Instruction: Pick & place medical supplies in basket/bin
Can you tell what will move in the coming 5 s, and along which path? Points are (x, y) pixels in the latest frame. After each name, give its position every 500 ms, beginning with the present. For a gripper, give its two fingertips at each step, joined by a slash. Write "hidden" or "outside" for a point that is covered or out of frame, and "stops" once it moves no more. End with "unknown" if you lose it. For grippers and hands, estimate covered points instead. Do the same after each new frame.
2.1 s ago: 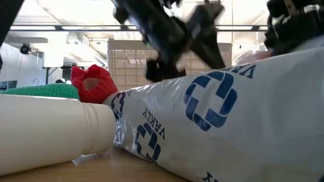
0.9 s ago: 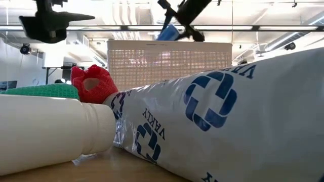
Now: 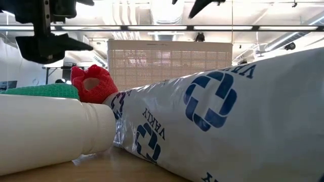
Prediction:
red bandage roll: (93, 86) (93, 86) (93, 86) (95, 92) hidden (112, 84) (140, 44) (173, 16) hidden hidden hidden
green bandage roll: (42, 102) (42, 102) (42, 102) (43, 104) (42, 110) hidden hidden hidden hidden hidden hidden
robot's left gripper: (92, 45)/(96, 6) (70, 88)/(72, 50) (32, 89)/(24, 40) outside outside outside outside outside outside outside (31, 83)/outside
robot's right gripper: (172, 7)/(188, 18) outside/(206, 14) (118, 46)/(157, 74) (79, 79)/(122, 101) (103, 111)/(139, 121) (114, 114)/(136, 119) outside/(124, 6) (169, 8)/(179, 13) (171, 11)/(185, 16) outside/(184, 3) outside/(202, 4)

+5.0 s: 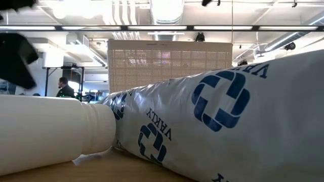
white plastic bottle: (52, 131) (52, 131) (52, 131) (52, 131) (52, 131) (52, 131) (52, 131) (52, 131) (52, 131) (51, 131) (47, 120)
robot's left gripper: (31, 83)/outside (57, 95)/(55, 81) (48, 137)/(42, 143) (73, 100)/(72, 99) outside (148, 26)/(157, 23) (131, 14)/outside (89, 50)/(104, 19) (83, 70)/(96, 33) (67, 96)/(83, 51) (30, 137)/(63, 125)
robot's right gripper: outside/(202, 4) (218, 18)/(233, 26) (233, 14)/(251, 23) (229, 13)/(248, 21) outside/(241, 7) outside/(245, 2) outside/(247, 1) (222, 1)/(238, 10) outside/(261, 8) (286, 11)/(300, 18) (303, 43)/(307, 42)

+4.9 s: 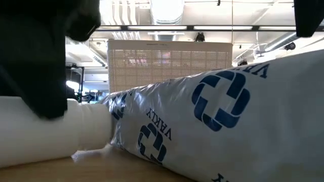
white plastic bottle: (49, 129) (43, 84) (37, 39) hidden hidden hidden hidden hidden hidden hidden hidden
robot's left gripper: (36, 133)/(66, 117) (45, 133)/(76, 127) (28, 114)/(33, 119) outside (140, 23)/(149, 18) (152, 5)/outside (116, 2)/outside (111, 3)/outside outside (113, 0)/outside (129, 19)/outside
robot's right gripper: (302, 37)/(307, 37) (305, 47)/(306, 45) (308, 37)/(317, 37) (279, 12)/(294, 19) (281, 1)/(300, 11) outside outside outside outside (225, 69)/(239, 81) (264, 85)/(278, 92)

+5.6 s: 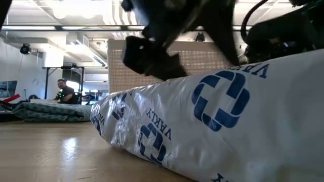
white Vakly package with blue logos: (229, 122) (230, 91) (212, 108) (200, 112) (191, 110) (187, 109) stops
robot's left gripper: (201, 91)/(238, 69) (184, 124)/(218, 117) (189, 127)/(221, 121) (185, 132)/(215, 128) (183, 136)/(212, 133) (181, 141)/(211, 139) (182, 136)/(212, 132) (154, 30)/outside outside outside (0, 54)/outside
robot's right gripper: (274, 123)/(289, 133) (254, 118)/(268, 131) (246, 106)/(256, 121) (227, 91)/(238, 110) (234, 113)/(249, 126) (227, 129)/(244, 144) (235, 130)/(239, 134) (206, 67)/(206, 67) (188, 9)/(188, 9) (189, 40)/(195, 44) outside/(201, 12)

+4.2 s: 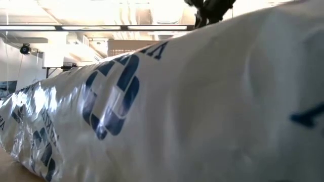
white Vakly package with blue logos: (187, 109) (187, 109) (187, 109) (182, 104) (178, 99) (164, 90) (168, 89) (161, 90) (169, 91) (177, 88) (181, 80)
robot's left gripper: outside (31, 12)/outside outside outside (32, 179)/(88, 101) outside/(90, 120) (65, 174)/(109, 119) (83, 152)/(121, 102) (94, 131)/(126, 79) (101, 102)/(130, 42) (53, 82)/(71, 10)
robot's right gripper: (190, 37)/(190, 38) (187, 29)/(196, 37) outside/(225, 9) (194, 56)/(211, 87) (174, 113)/(192, 149) outside/(139, 59) (116, 11)/(138, 71) outside/(140, 54) (123, 36)/(152, 83) (131, 50)/(154, 85) (140, 60)/(148, 74)

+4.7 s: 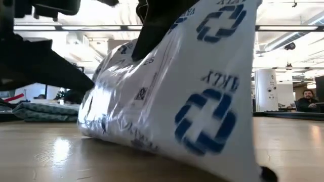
white Vakly package with blue logos: (180, 86) (182, 76) (184, 67) hidden hidden hidden hidden hidden hidden hidden hidden
robot's left gripper: (96, 84)/(122, 15) (35, 21)/outside outside outside outside outside outside outside outside (67, 19)/outside (75, 25)/(57, 2)
robot's right gripper: (137, 62)/(153, 86) (134, 9)/(142, 25) outside/(188, 5) (181, 19)/(191, 29) outside outside outside outside outside outside/(258, 4) outside/(255, 11)

